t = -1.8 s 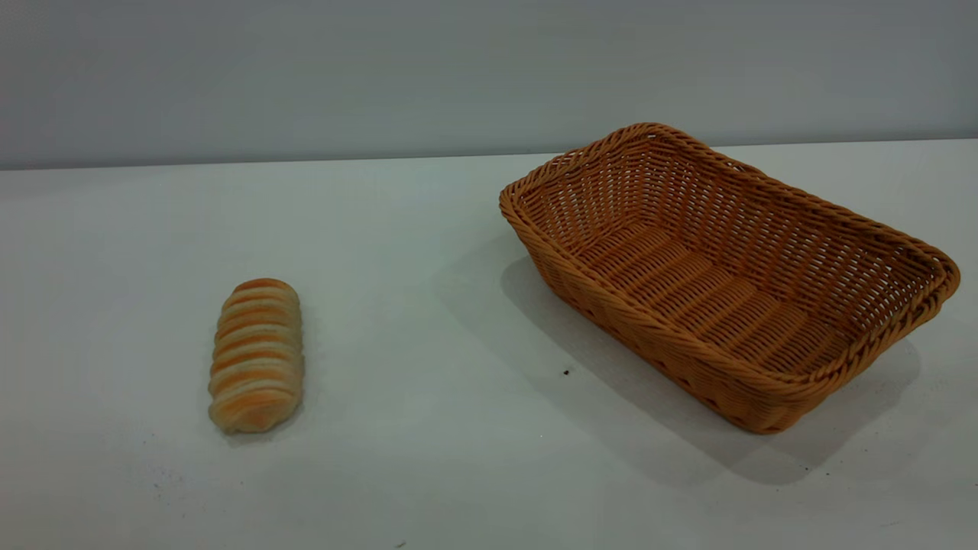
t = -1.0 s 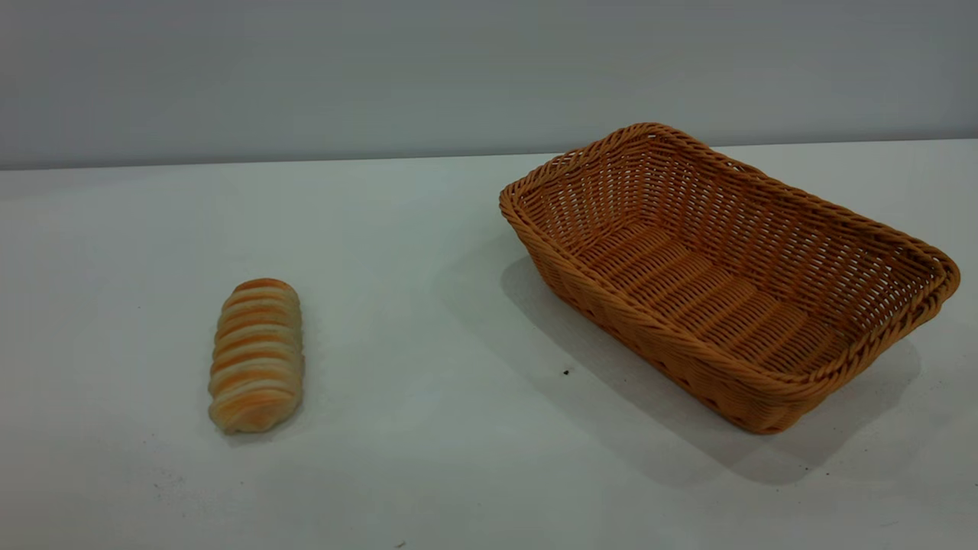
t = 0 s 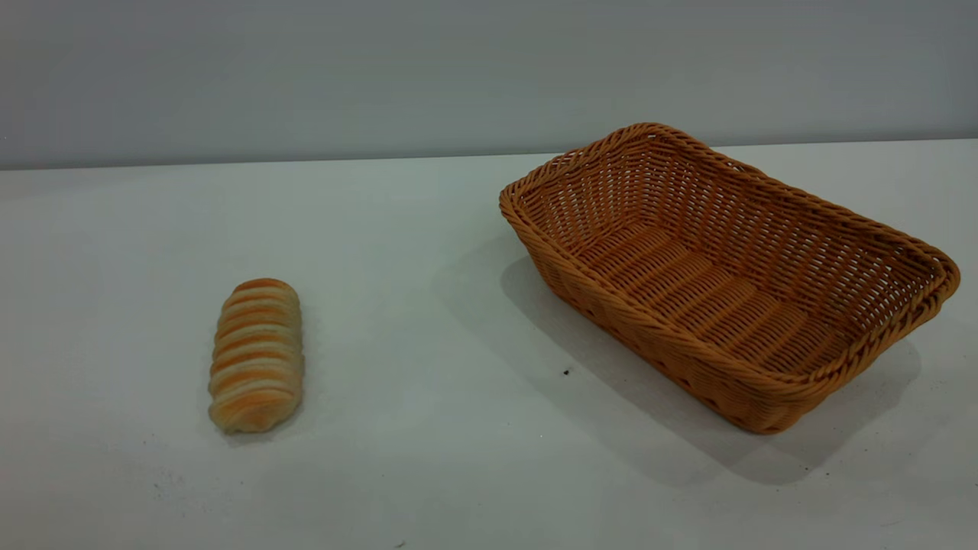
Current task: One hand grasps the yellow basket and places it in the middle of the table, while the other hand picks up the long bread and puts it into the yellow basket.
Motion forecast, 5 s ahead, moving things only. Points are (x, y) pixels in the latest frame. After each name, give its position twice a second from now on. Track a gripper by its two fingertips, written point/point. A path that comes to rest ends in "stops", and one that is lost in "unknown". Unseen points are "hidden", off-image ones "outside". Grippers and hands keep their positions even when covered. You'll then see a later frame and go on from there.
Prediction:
woven wicker basket: (726, 280) (726, 280) (726, 280) (726, 280) (726, 280) (726, 280) (708, 270) (671, 249) (634, 228) (534, 288) (487, 334)
robot's right gripper: outside outside outside (961, 201)/outside (911, 251)/outside (892, 313)/(964, 357) (848, 301)/(909, 345) (822, 345)/(856, 372) (809, 324)/(813, 327) (689, 299)/(694, 301) (655, 353)/(660, 355)

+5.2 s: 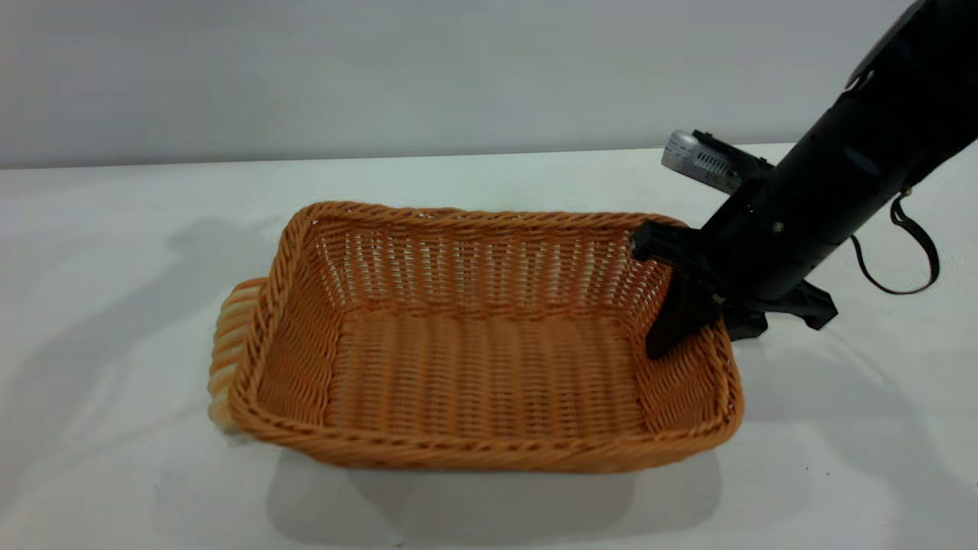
long ridged bread: (257, 356) (257, 356) (257, 356) (257, 356) (257, 356) (257, 356) (257, 356) (257, 356) (256, 356) (254, 357) (233, 334)
robot's left gripper: outside outside outside outside outside outside (260, 82)/(290, 76) (258, 211)/(287, 204) (228, 264)/(258, 259) (241, 322)/(265, 317) (232, 298)/(235, 298)
robot's right gripper: (655, 349)/(659, 351) (653, 331)/(662, 334) (638, 324)/(687, 337) (670, 273)/(720, 288) (806, 17)/(863, 31) outside outside outside outside outside outside

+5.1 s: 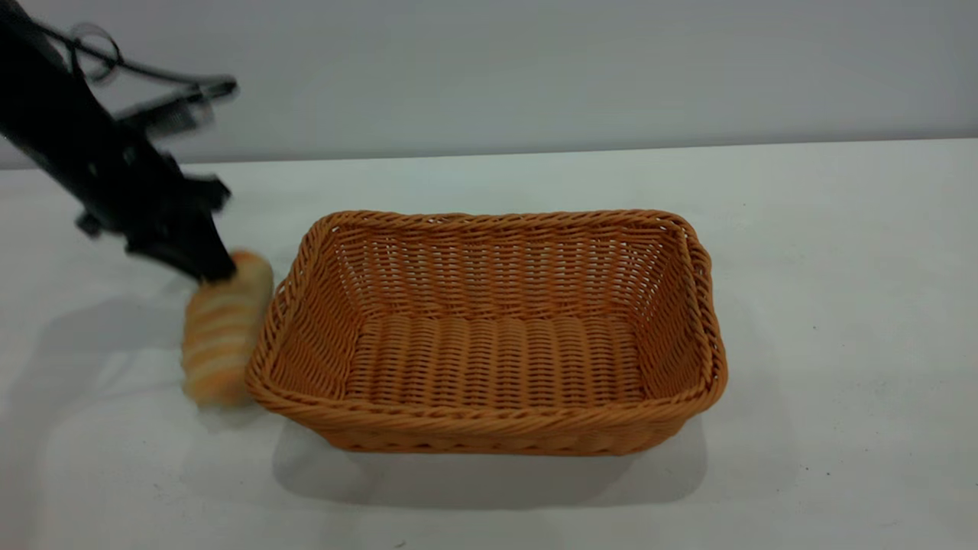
long ridged bread: (228, 328) (278, 199) (431, 176) (484, 309) (507, 341) stops
robot's left gripper: (224, 272)/(228, 272) (266, 106)/(269, 105) (432, 118)/(435, 118) (488, 236)/(495, 237) (484, 182)/(521, 186) outside outside outside outside outside outside

